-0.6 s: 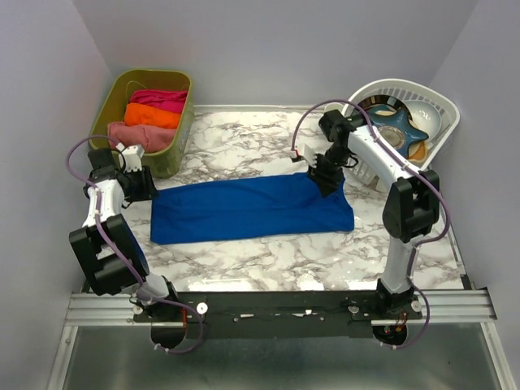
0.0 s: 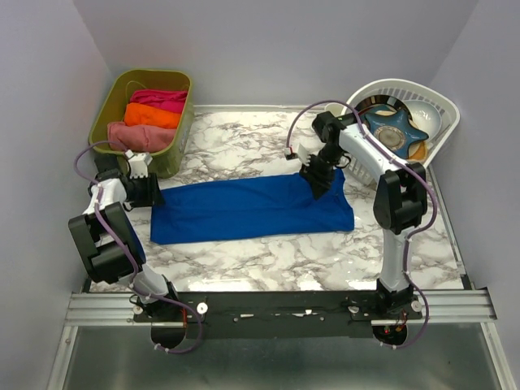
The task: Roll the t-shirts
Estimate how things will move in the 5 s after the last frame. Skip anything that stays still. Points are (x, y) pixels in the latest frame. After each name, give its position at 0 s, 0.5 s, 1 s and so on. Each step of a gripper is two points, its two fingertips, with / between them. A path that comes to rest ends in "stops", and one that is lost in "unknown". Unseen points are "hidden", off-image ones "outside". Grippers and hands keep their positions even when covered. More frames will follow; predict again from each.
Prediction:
robot's left gripper: (153, 202)/(164, 202) (161, 211)/(161, 211) (158, 238)/(161, 240) (135, 197)/(151, 206) (149, 192)/(162, 200) (159, 204)/(163, 207) (163, 217)/(163, 217) (153, 234)/(157, 242) (145, 211)/(155, 216) (154, 217)/(161, 219) (159, 223)/(163, 224)
robot's right gripper: (314, 199)/(315, 191) (311, 200)/(313, 192) (313, 205)/(314, 197) (313, 206)/(314, 198) (315, 209)/(316, 201) (315, 207)/(316, 199) (314, 207)/(315, 200) (313, 205)/(314, 197) (314, 211)/(315, 203) stops

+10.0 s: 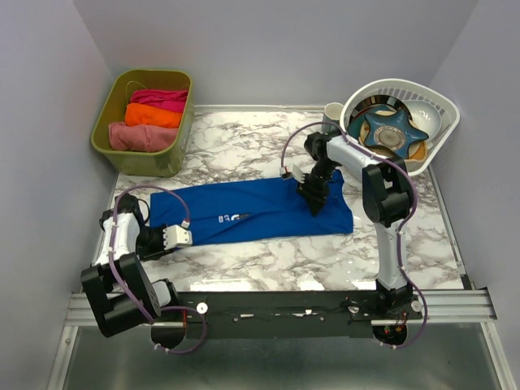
robot's left gripper: (158, 251)/(159, 259) (158, 256)/(158, 260) (150, 242)/(150, 242) (151, 232)/(151, 232) (145, 209)/(150, 212) (158, 213)/(160, 215) (166, 229)/(166, 230) (160, 242)/(162, 245) (160, 212)/(168, 221) (159, 214)/(170, 221) (162, 221)/(172, 227)
robot's right gripper: (313, 216)/(313, 209) (312, 215)/(312, 208) (312, 215)/(313, 208) (311, 211)/(312, 204) (312, 210)/(313, 203) (315, 203)/(316, 198) (326, 199)/(327, 196) (314, 168)/(314, 164) (308, 154)/(311, 143) (279, 176)/(280, 166) (277, 180)/(276, 170)

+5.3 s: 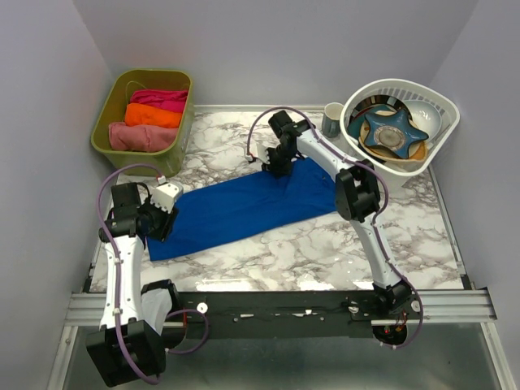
robot's left gripper: (161, 223)/(172, 229) (162, 225)/(173, 231) (161, 226)/(173, 232) (161, 226)/(172, 232) (161, 226)/(172, 232) (161, 227)/(173, 233) (161, 229)/(173, 235) (161, 229)/(173, 235) (161, 229)/(173, 235) (165, 239)/(168, 240) (163, 260)/(163, 260)
robot's right gripper: (275, 178)/(274, 173) (273, 180)/(272, 177) (263, 175)/(263, 173) (262, 172)/(261, 167) (275, 160)/(276, 152) (288, 171)/(289, 164) (287, 172)/(288, 171) (287, 163)/(287, 163) (282, 161)/(283, 151) (300, 174)/(301, 168) (311, 175)/(313, 168)

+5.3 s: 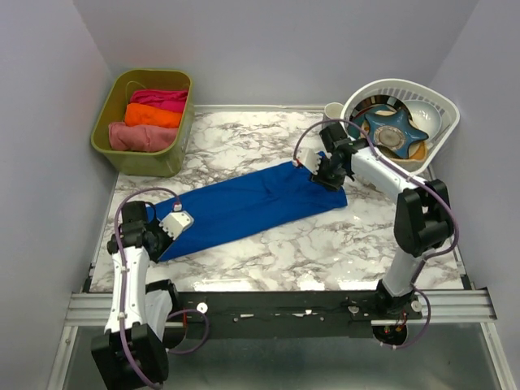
robot's left gripper: (161, 249)/(161, 249) (161, 252)/(161, 252) (157, 241)/(158, 242) (181, 232)/(181, 232) (193, 247)/(193, 247) (208, 227)/(208, 227) (214, 239)/(214, 239) (241, 254)/(241, 254) (296, 263)/(296, 263) (249, 154)/(261, 159) (251, 170)/(259, 170)
robot's right gripper: (329, 191)/(331, 183) (336, 206)/(337, 200) (335, 173)/(337, 167) (318, 180)/(318, 176) (300, 161)/(300, 158) (288, 139)/(289, 133) (296, 142)/(296, 140) (291, 145)/(292, 144) (285, 139)/(285, 137) (294, 132)/(300, 123) (295, 170)/(301, 163)

